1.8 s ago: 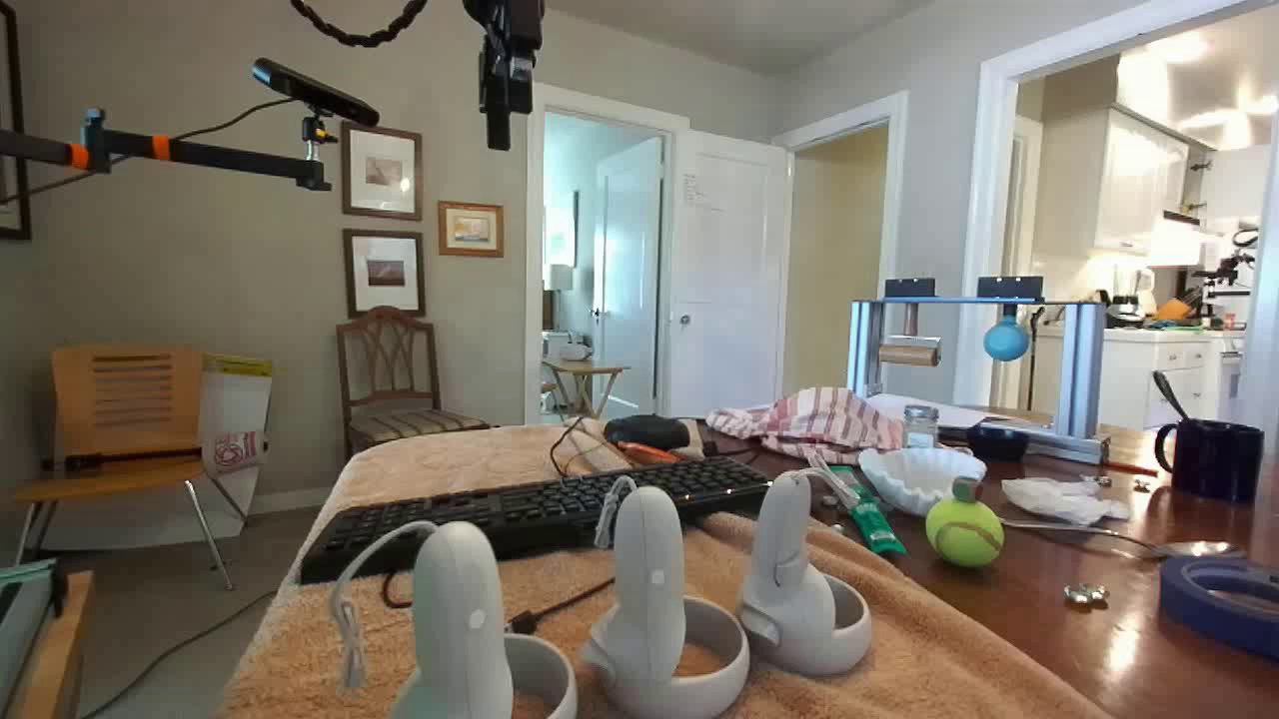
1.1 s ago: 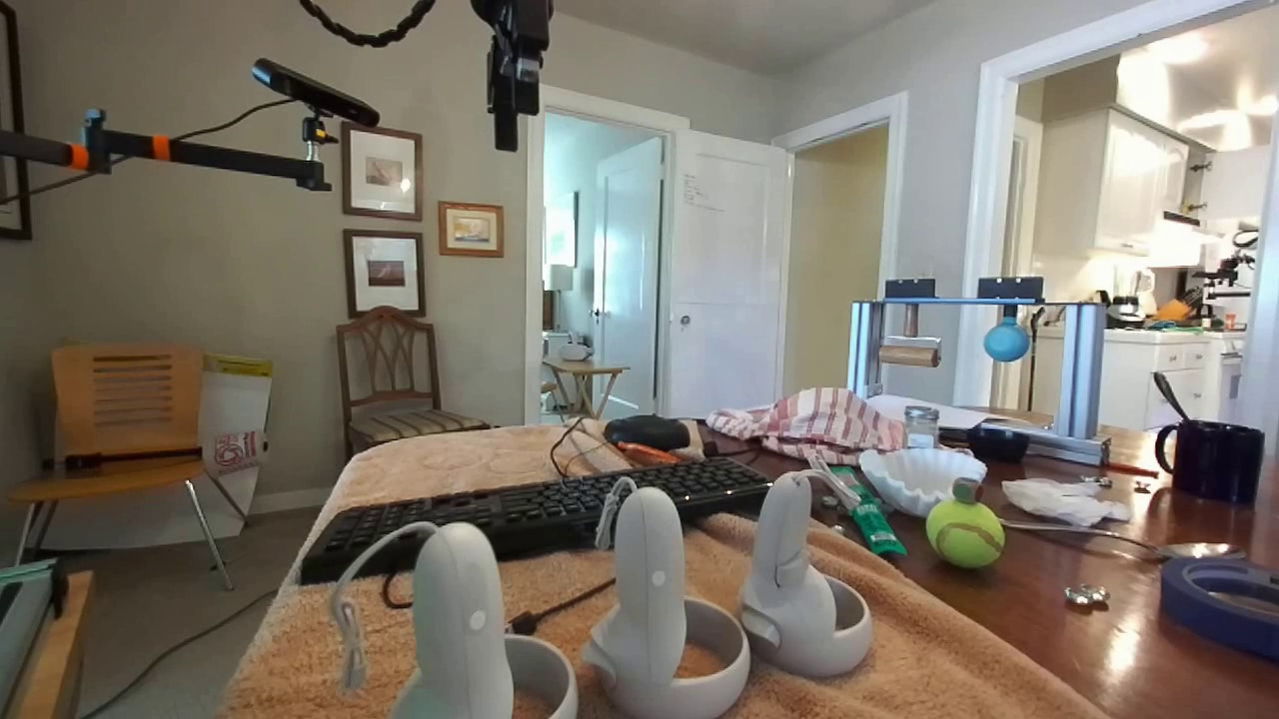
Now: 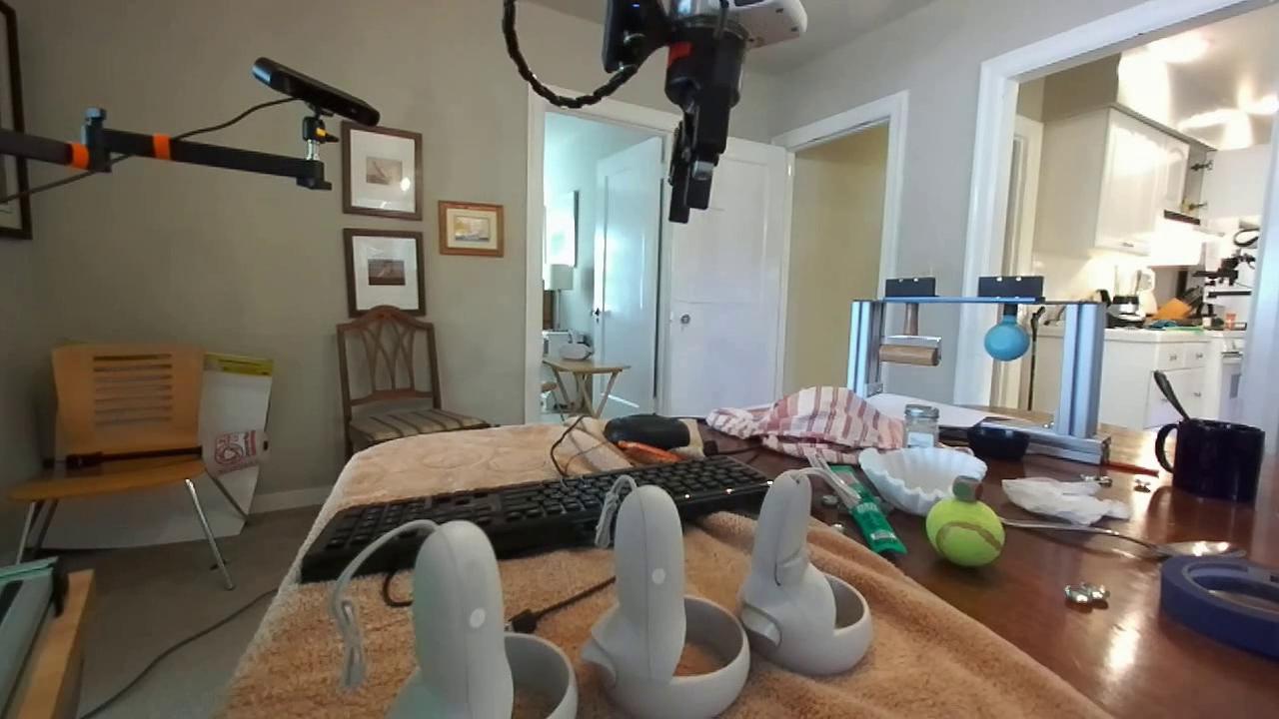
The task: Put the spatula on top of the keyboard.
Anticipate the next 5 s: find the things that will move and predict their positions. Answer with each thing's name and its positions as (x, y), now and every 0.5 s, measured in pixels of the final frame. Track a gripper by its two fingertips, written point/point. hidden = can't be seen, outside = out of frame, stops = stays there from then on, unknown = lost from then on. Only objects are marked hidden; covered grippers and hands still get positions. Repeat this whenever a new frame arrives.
gripper: (697, 209)/(679, 223) (680, 260)/(677, 273) (665, 305)/(666, 320) (657, 337)/(659, 354) (660, 337)/(662, 354) (661, 363)/(664, 377) (666, 399)/(669, 409) (671, 420)/(674, 426) (656, 424)/(658, 431) (648, 423)/(652, 434) (648, 440)/(652, 448)

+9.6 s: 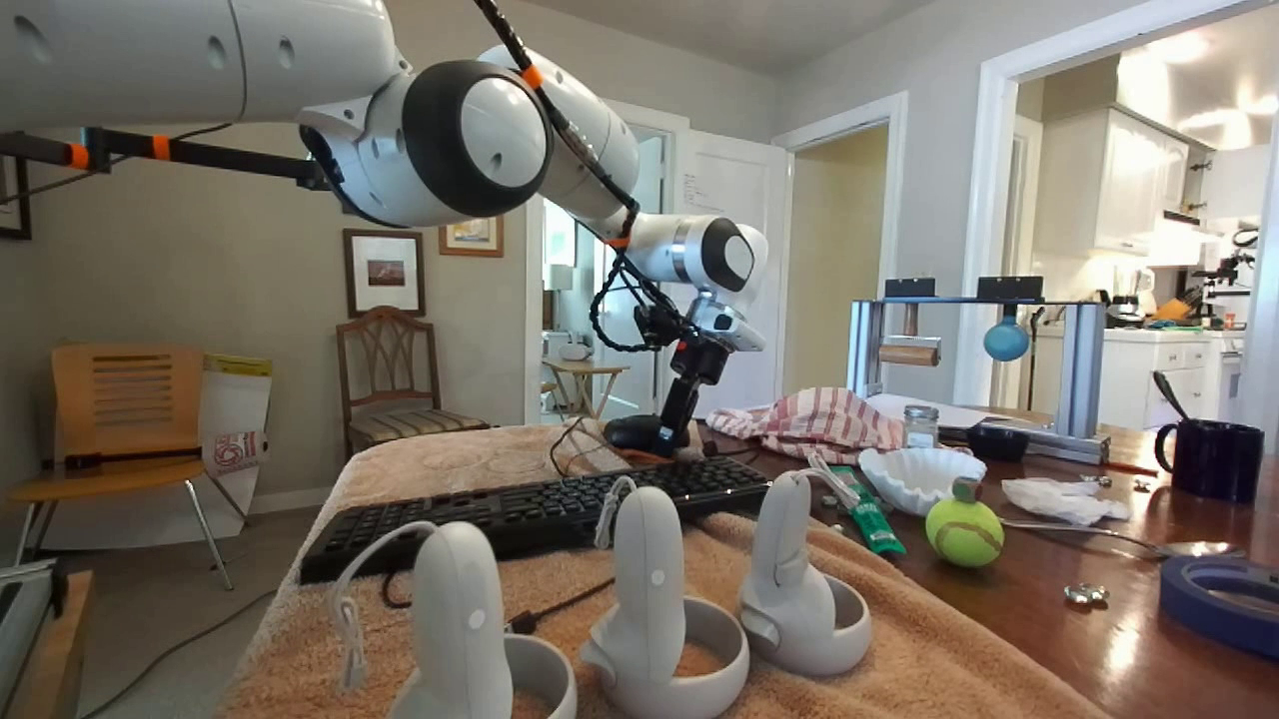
metal spatula with orange handle: (707, 469) (707, 469) (707, 469) (707, 469) (704, 466) (701, 463) (703, 461) (708, 459) (714, 458) (725, 435) (722, 421)
gripper: (661, 457)/(664, 459) (666, 458)/(672, 463) (662, 462)/(667, 466) (663, 464)/(665, 465) (667, 454)/(668, 455) (668, 448)/(665, 450) (681, 453)/(679, 457) (690, 456)/(688, 462) (689, 452)/(688, 458) (706, 406)/(704, 409) (702, 397)/(700, 399)

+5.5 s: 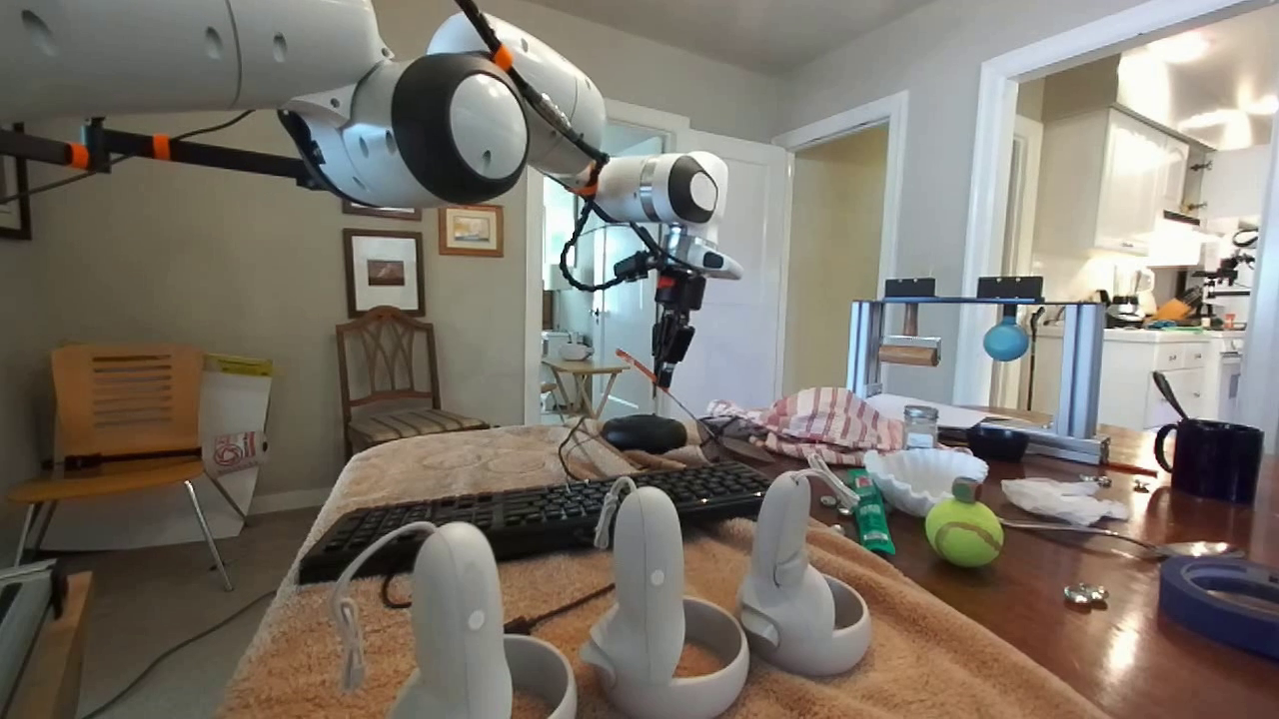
metal spatula with orange handle: (690, 413) (669, 398) (655, 391) (650, 380) (636, 359) (639, 350) (683, 332) (704, 330) (724, 338) (755, 374) (742, 410)
gripper: (665, 387)/(661, 386) (649, 368)/(646, 366) (640, 359)/(637, 358) (635, 349)/(632, 348) (611, 318)/(609, 319) (609, 307)/(610, 311) (645, 290)/(650, 294) (669, 289)/(677, 294) (690, 299)/(700, 304) (726, 332)/(738, 336) (724, 366)/(735, 370)

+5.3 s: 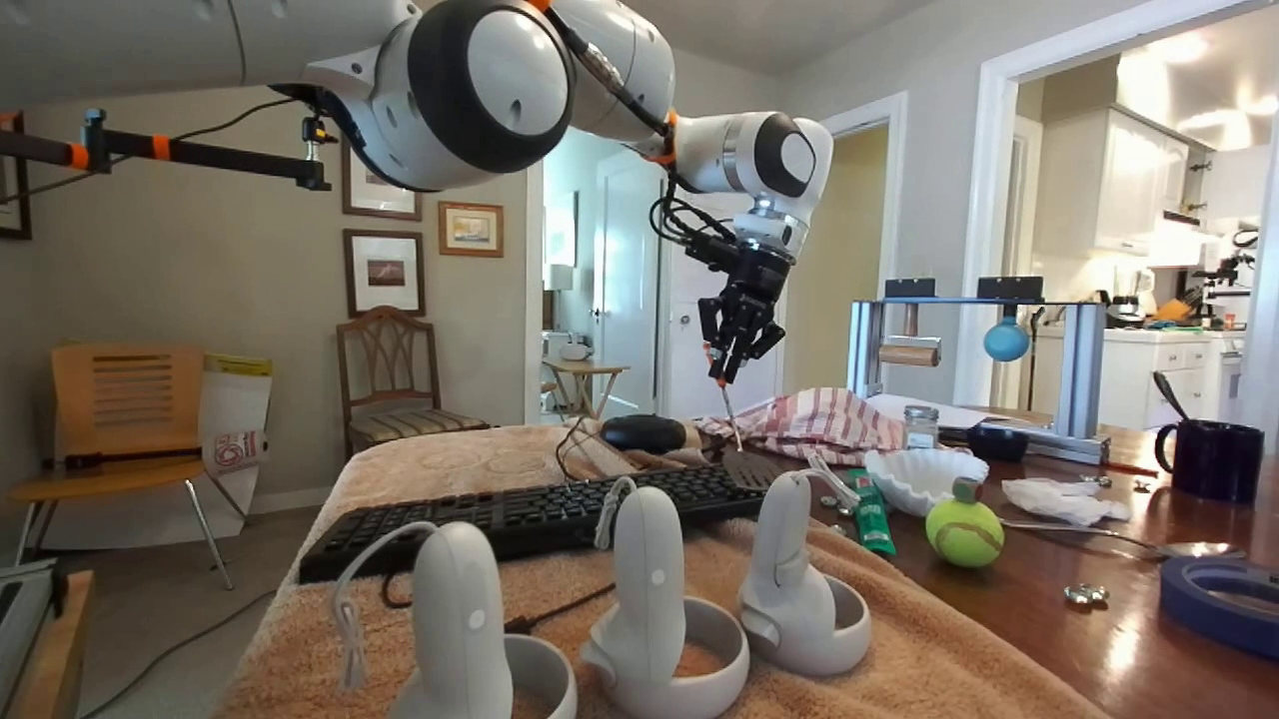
metal spatula with orange handle: (735, 429) (713, 421) (691, 412) (681, 408) (703, 428) (711, 449) (718, 464) (727, 475) (733, 482) (738, 488) (744, 495)
gripper: (717, 379)/(728, 383) (695, 379)/(706, 385) (669, 374)/(680, 383) (681, 386)/(694, 396) (695, 405)/(709, 415) (701, 423)/(714, 433) (710, 438)/(724, 447) (717, 441)/(730, 449) stops

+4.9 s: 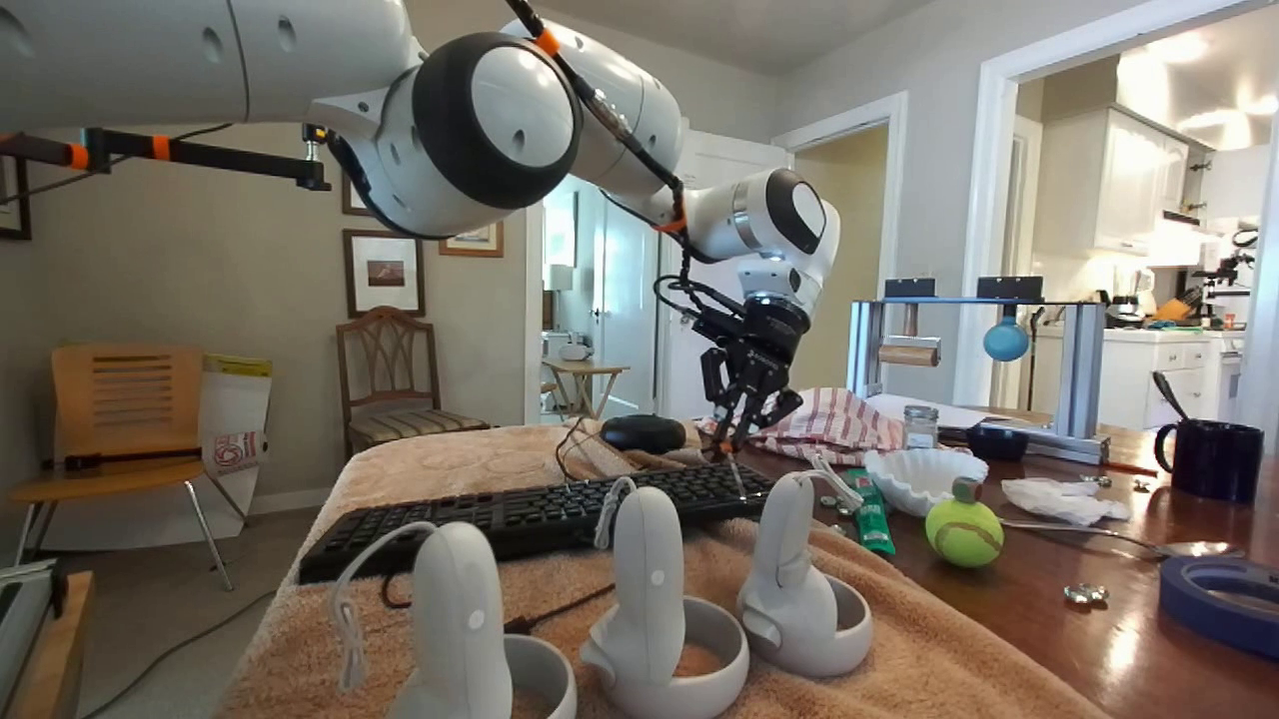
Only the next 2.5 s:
gripper: (721, 443)/(735, 450) (720, 449)/(733, 456) (717, 453)/(730, 460) (718, 456)/(731, 463) (715, 450)/(742, 463) (701, 398)/(760, 423)

